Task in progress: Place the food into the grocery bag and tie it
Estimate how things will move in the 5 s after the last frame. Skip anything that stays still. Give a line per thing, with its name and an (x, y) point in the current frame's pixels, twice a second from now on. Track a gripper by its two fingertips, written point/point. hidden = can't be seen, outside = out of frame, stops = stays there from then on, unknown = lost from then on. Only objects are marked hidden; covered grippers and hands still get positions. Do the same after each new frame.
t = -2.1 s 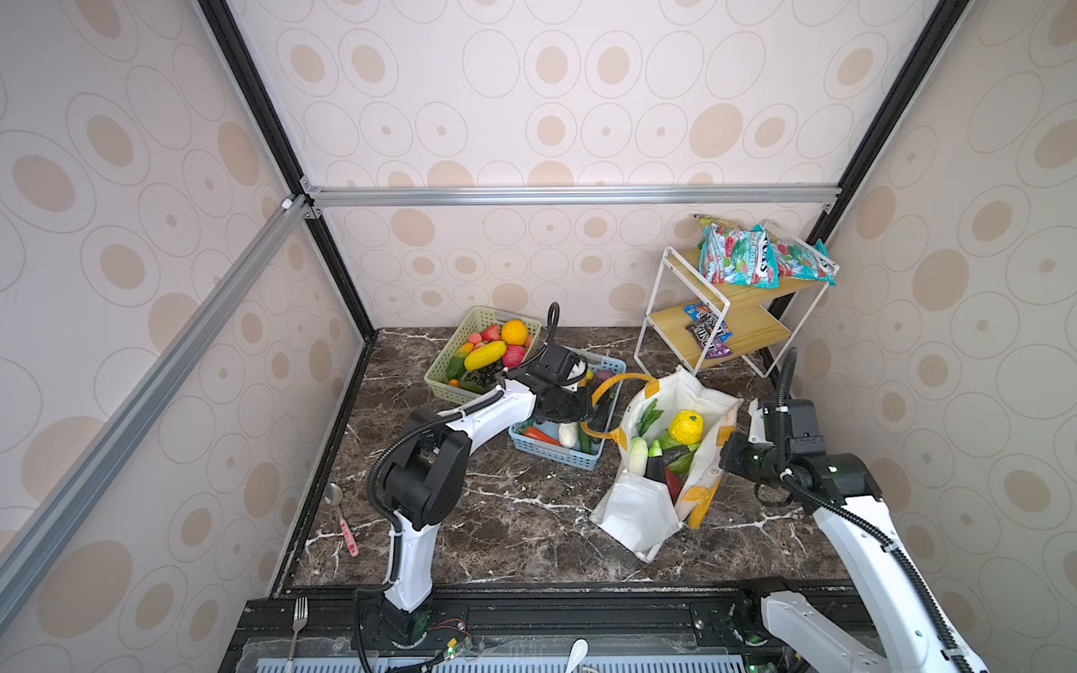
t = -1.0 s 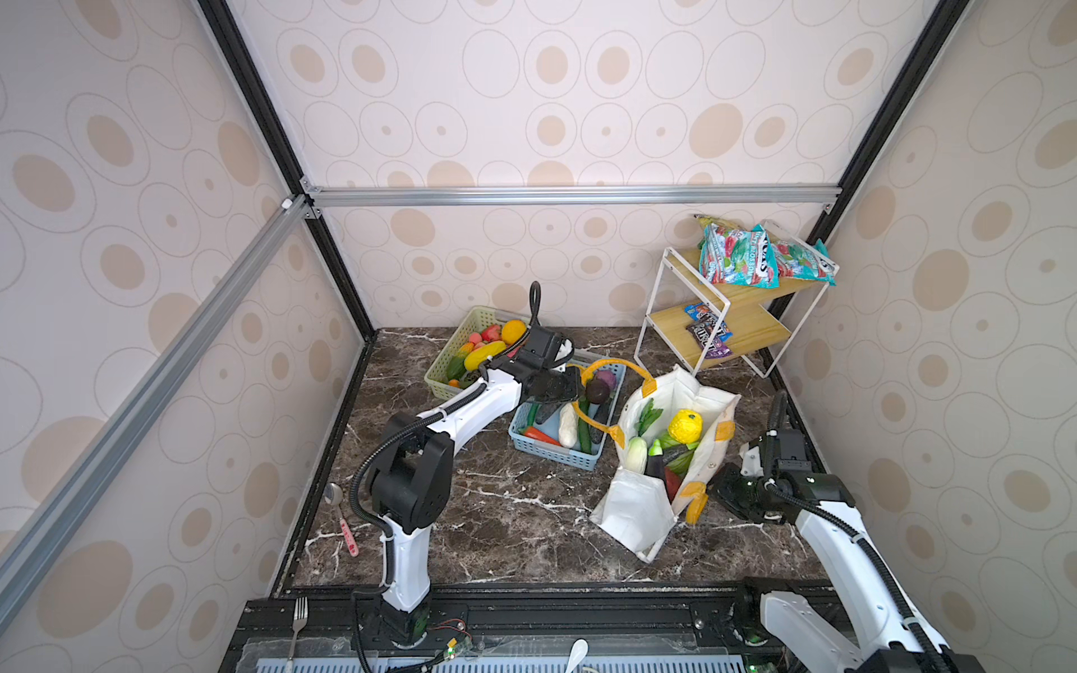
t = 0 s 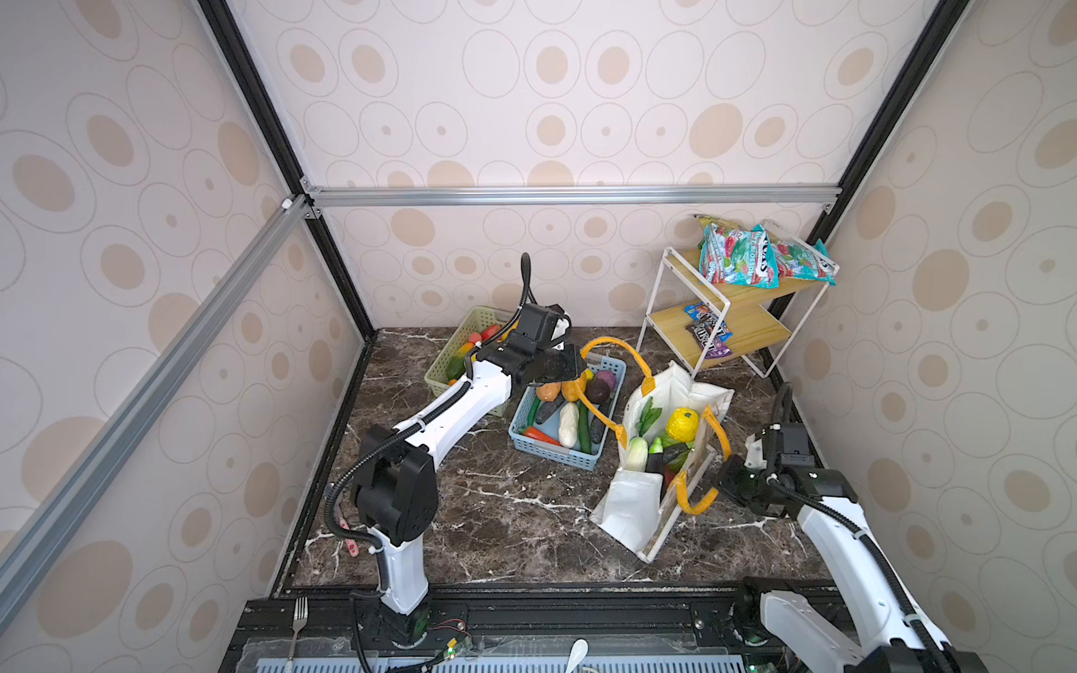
white tote bag with yellow handles: (660, 454) (655, 449) (641, 451) (633, 453) stops
left gripper: (586, 370)/(584, 362) (592, 345)/(591, 335) (628, 338)/(626, 328) (635, 342)/(634, 329) (644, 347)/(645, 331) (651, 352)/(654, 333) (655, 358)/(657, 339) (661, 366)/(662, 348) (660, 367)/(662, 351) (640, 377)/(644, 361) (630, 389)/(638, 372)
right gripper: (712, 481)/(715, 473) (732, 417)/(734, 409) (673, 380)/(675, 372) (660, 373)/(663, 366) (659, 375)/(661, 369) (653, 374)/(655, 368) (642, 369)/(646, 363) (640, 370)/(643, 363) (642, 379)/(646, 371) (646, 383)/(649, 375) (649, 386)/(652, 378)

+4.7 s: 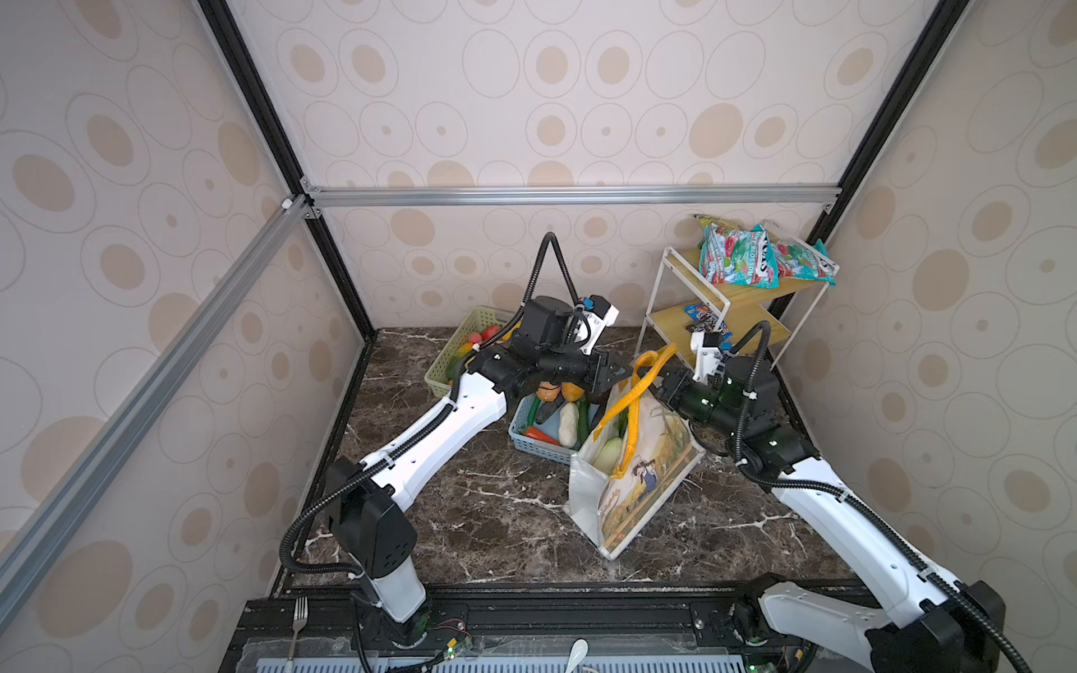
left gripper: (629, 384)/(634, 368) (631, 393)/(640, 374) (635, 401)/(644, 383) (640, 399)/(647, 385) (648, 393)/(651, 384) (653, 390)/(654, 382) (658, 386)/(659, 378) (663, 380)/(665, 373) (662, 376)/(664, 369) (665, 369)/(666, 361) (662, 361)/(663, 352)
right gripper: (648, 385)/(651, 377) (649, 387)/(653, 378) (648, 383)/(652, 374) (648, 382)/(651, 372) (664, 394)/(667, 380) (656, 411)/(658, 396) (646, 427)/(648, 411) (642, 441)/(645, 422) (631, 437)/(635, 419) (615, 423)/(622, 409) (605, 404)/(613, 394)

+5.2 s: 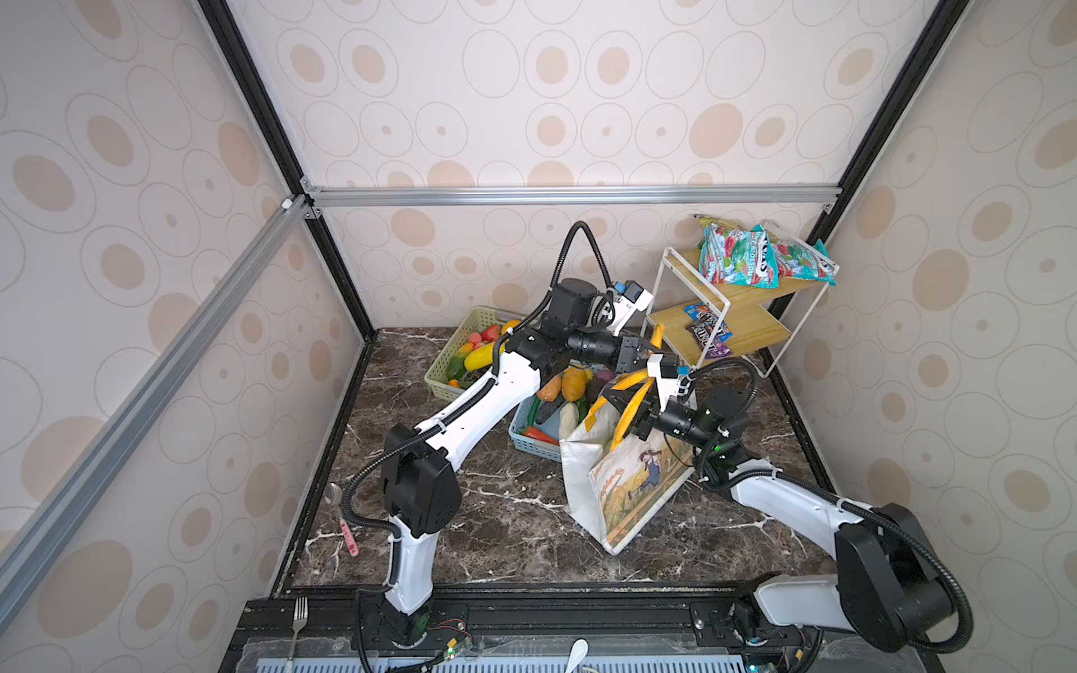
white tote bag with yellow handles: (624, 458) (641, 456) (658, 446) (662, 446) stops
left gripper: (660, 358)/(661, 350) (636, 367)/(636, 360) (621, 382)/(621, 375) (609, 390)/(609, 384) (597, 399)/(597, 392) (594, 399)/(594, 392) (597, 402)/(599, 385) (577, 365)/(577, 350) (559, 346)/(558, 332) (519, 363)/(518, 349) (481, 420)/(481, 406)
right gripper: (602, 397)/(611, 389) (656, 422)/(660, 409) (682, 412)/(685, 404) (698, 421)/(702, 413) (715, 431)/(719, 422) (712, 434)/(715, 426) (720, 437)/(724, 421) (738, 415)/(744, 398) (769, 399)/(773, 383) (757, 406)/(763, 392) (732, 425)/(737, 411)

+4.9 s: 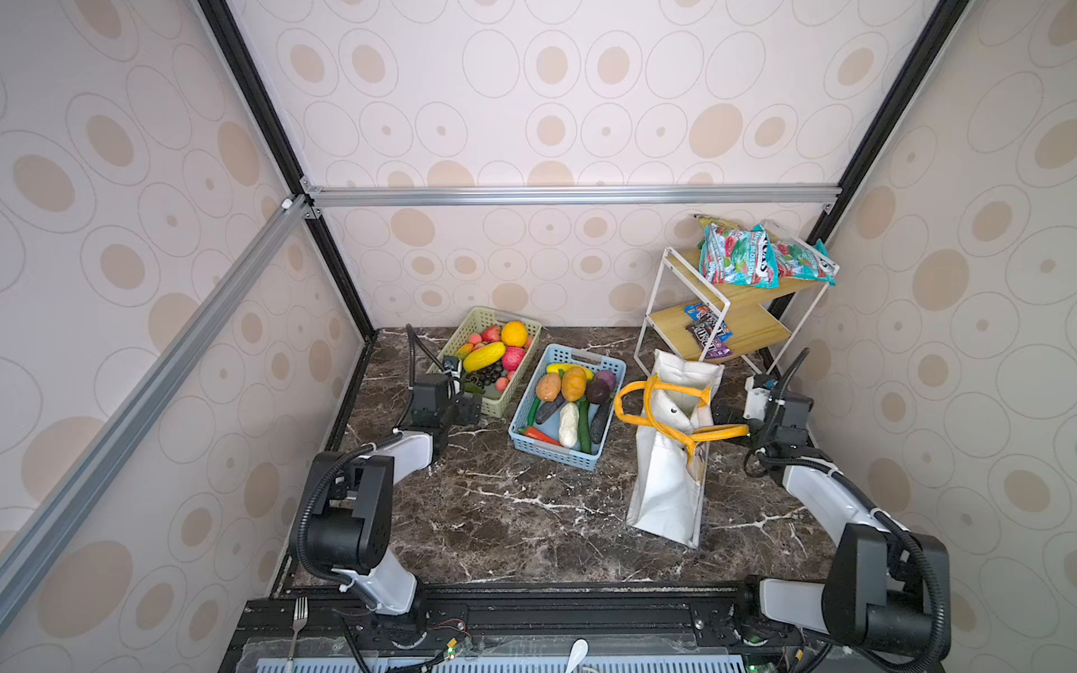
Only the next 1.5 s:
white tote bag with yellow handles: (673, 448) (657, 446) (647, 447) (644, 448)
left gripper: (483, 414)/(483, 400) (473, 443)/(471, 429) (467, 454)/(465, 441) (466, 453)/(465, 439)
right gripper: (740, 421)/(745, 407) (698, 440)/(702, 427) (677, 448)/(681, 435) (676, 448)/(680, 434)

